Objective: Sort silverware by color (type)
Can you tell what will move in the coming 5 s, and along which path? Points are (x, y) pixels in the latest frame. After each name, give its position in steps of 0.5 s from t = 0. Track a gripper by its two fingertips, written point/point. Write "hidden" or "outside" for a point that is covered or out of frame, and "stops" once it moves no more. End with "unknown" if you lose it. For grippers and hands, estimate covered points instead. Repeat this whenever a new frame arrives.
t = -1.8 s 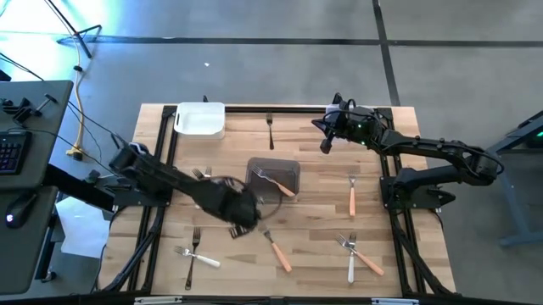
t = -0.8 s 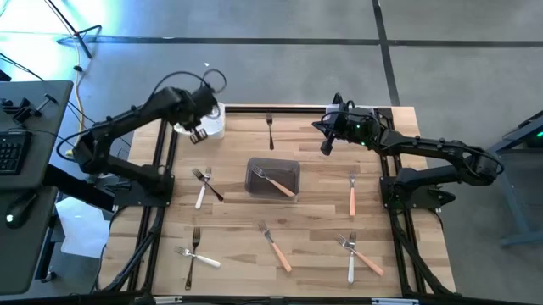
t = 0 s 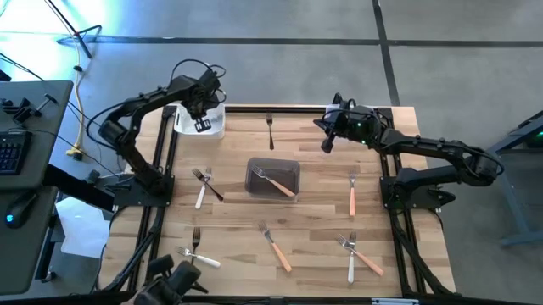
robot's left gripper: (197, 114)/(197, 114) (199, 112)/(199, 112) (223, 110)/(223, 110) (240, 124)/(240, 124) (239, 127)/(239, 127) stops
robot's right gripper: (314, 121)/(314, 121) (314, 121)/(314, 121) (314, 123)/(314, 123) (313, 131)/(313, 131) (308, 131)/(308, 131) (324, 162)/(324, 162) (335, 186)/(342, 184) (349, 187)/(359, 188) (349, 183)/(354, 183) (337, 178)/(337, 178) (338, 177)/(340, 176)

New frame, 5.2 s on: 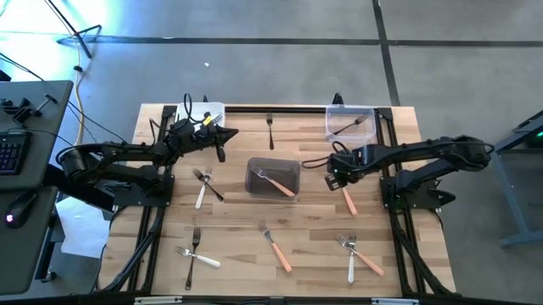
orange-handled fork: (345, 194) (344, 192) (342, 190) (338, 187) (316, 182) (289, 180) (280, 175) (280, 178) stops
robot's right gripper: (339, 181)/(345, 179) (339, 188)/(345, 185) (340, 187)/(340, 186) (332, 180)/(332, 179) (310, 169)/(311, 169) (272, 177)/(273, 176) (272, 170)/(272, 169) (271, 172)/(272, 171) (272, 175)/(273, 175) (269, 175)/(272, 172) (283, 181)/(283, 180)

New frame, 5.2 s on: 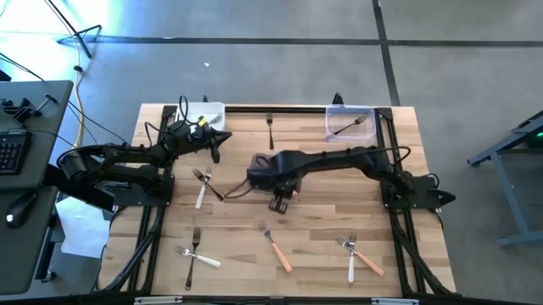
robot's left gripper: (232, 134)/(232, 134) (236, 144)/(236, 144) (238, 149)/(238, 149) stops
robot's right gripper: (285, 192)/(285, 191) (286, 214)/(286, 214) (299, 207)/(299, 207) (304, 196)/(304, 196) (317, 185)/(317, 185) (318, 176)/(318, 176) (311, 159)/(311, 159) (311, 157)/(311, 157) (308, 161)/(308, 161) stops

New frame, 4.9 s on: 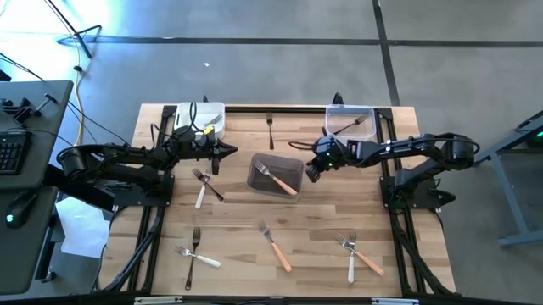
robot's left gripper: (238, 149)/(238, 149) (238, 149)/(238, 149) (239, 151)/(239, 151) (240, 153)/(240, 153) (241, 153)/(241, 153) (243, 152)/(243, 152) (255, 148)/(255, 148) (258, 150)/(258, 150) (250, 141)/(250, 141) (228, 149)/(228, 149) (213, 165)/(213, 165)
robot's right gripper: (307, 163)/(307, 163) (306, 160)/(306, 160) (299, 164)/(299, 164) (298, 160)/(298, 160) (305, 165)/(305, 165) (303, 155)/(303, 155) (295, 198)/(295, 198) (297, 192)/(297, 192) (302, 185)/(302, 185) (313, 162)/(313, 162) (311, 145)/(311, 145)

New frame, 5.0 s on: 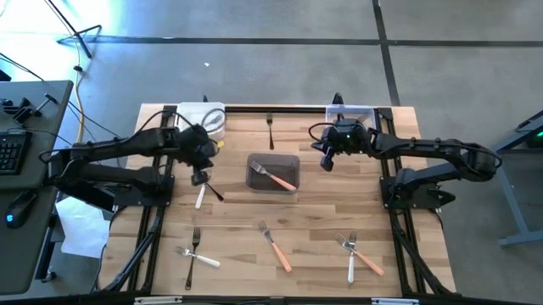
black fork: (208, 185) (208, 185) (208, 185) (208, 185) (208, 185) hidden hidden hidden hidden hidden (300, 237)
robot's left gripper: (213, 165)/(213, 165) (212, 183)/(211, 187) (213, 183)/(210, 189) (211, 183)/(209, 187) (209, 184)/(206, 187) (209, 184)/(209, 184) (215, 176)/(215, 176) (238, 163)/(238, 163) (281, 189)/(281, 189) (295, 235)/(295, 235) (299, 240)/(299, 240)
robot's right gripper: (311, 145)/(311, 145) (311, 146)/(311, 146) (311, 146)/(311, 146) (312, 146)/(312, 146) (312, 146)/(312, 146) (312, 147)/(312, 147) (312, 147)/(312, 147) (328, 149)/(328, 149) (338, 148)/(338, 148) stops

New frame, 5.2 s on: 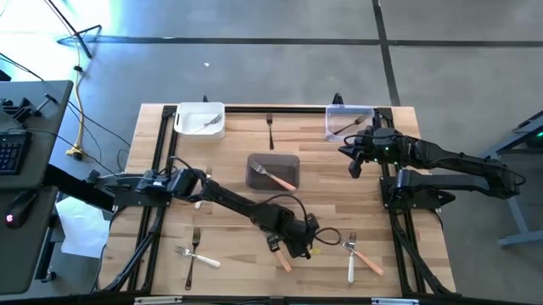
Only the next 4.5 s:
robot's left gripper: (302, 236)/(301, 237) (303, 228)/(301, 230) (286, 206)/(286, 206) (256, 176)/(256, 176) (240, 156)/(240, 156) stops
robot's right gripper: (339, 149)/(339, 149) (343, 152)/(344, 151) (333, 166)/(333, 166) (329, 193)/(329, 193) (317, 211)/(322, 208) (303, 223)/(313, 216) (304, 224)/(315, 218) (302, 225)/(314, 221) (298, 232)/(309, 227) (298, 238)/(306, 233)

